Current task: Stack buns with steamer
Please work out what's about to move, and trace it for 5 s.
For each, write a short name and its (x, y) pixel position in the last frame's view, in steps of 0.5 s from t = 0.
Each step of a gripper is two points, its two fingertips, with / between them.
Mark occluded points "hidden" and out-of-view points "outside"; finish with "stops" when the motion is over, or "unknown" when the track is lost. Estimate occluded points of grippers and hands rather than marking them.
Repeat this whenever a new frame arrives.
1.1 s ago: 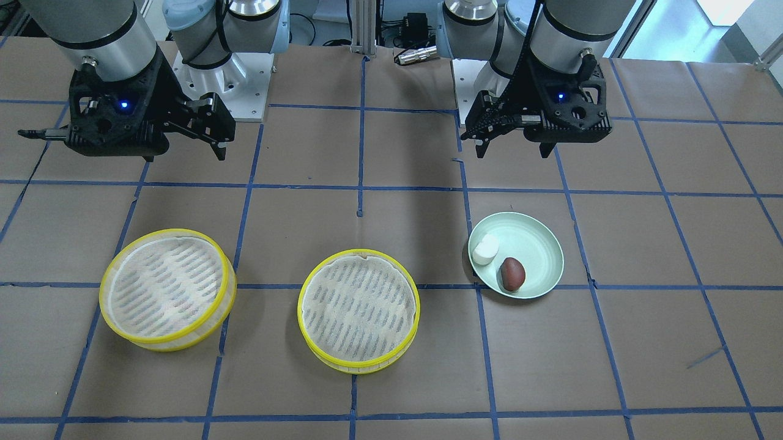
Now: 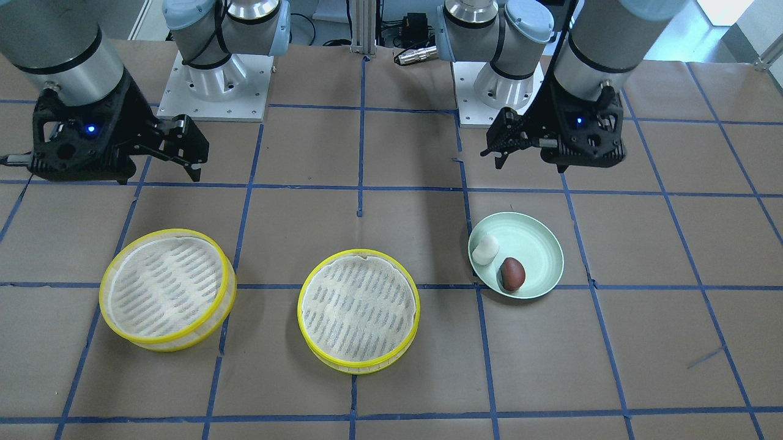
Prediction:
yellow-rimmed steamer tray: (168, 290) (168, 290) (168, 290) (168, 290) (168, 290) (167, 290) (159, 290) (152, 290) (159, 290) (170, 291) (194, 291)
white bun: (486, 251) (486, 251) (486, 251) (486, 251) (486, 251) (486, 251) hidden hidden hidden hidden (379, 325)
robot's left gripper: (556, 174)/(500, 171) (537, 232)/(490, 229) (522, 253)/(479, 250) (516, 250)/(475, 249) (504, 247)/(471, 250) (498, 247)/(474, 251) (494, 249)/(476, 251) (497, 254)/(495, 254) (471, 259)/(470, 260) (394, 276)/(392, 277) (396, 275)/(373, 288)
robot's right gripper: (193, 183)/(128, 185) (153, 230)/(95, 229) (142, 263)/(87, 265) (132, 285)/(81, 287) (136, 278)/(89, 277) (134, 280)/(98, 279) (107, 279)/(103, 278) (85, 284)/(81, 283) (77, 276)/(72, 276) (99, 273)/(95, 273) (122, 275)/(117, 274)

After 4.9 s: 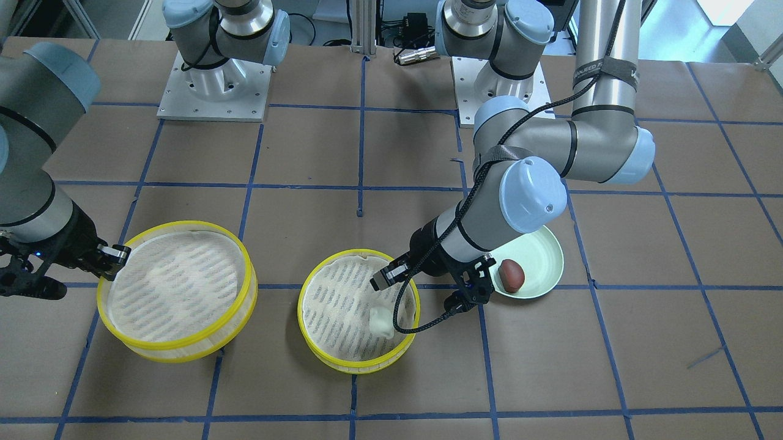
yellow-rimmed steamer tray: (177, 291) (235, 291) (287, 292) (324, 297) (336, 297) (349, 298) (358, 298) stops
white bun: (380, 321) (375, 335) (371, 345) (371, 345) hidden hidden hidden hidden hidden hidden hidden
reddish-brown bun: (513, 274) (513, 277) (513, 279) (510, 277) (485, 275) (460, 273) (434, 274) (405, 285) (400, 287) stops
robot's left gripper: (391, 277)/(374, 286) (449, 279)/(408, 290) (537, 279)/(493, 276) (536, 275)/(500, 270) (522, 276)/(514, 275) (480, 266)/(476, 267) (429, 269)/(426, 272) (415, 264)/(397, 279) (461, 276)/(428, 296) (553, 283)/(502, 290) (560, 186)/(504, 190)
robot's right gripper: (116, 275)/(112, 275) (159, 270)/(155, 269) (240, 264)/(236, 262) (300, 270)/(296, 269) (304, 271)/(301, 269) (304, 271)/(301, 269) (306, 270)/(302, 268) (310, 271)/(296, 265) (274, 259)/(223, 247) (217, 188)/(155, 182) (213, 149)/(146, 148)

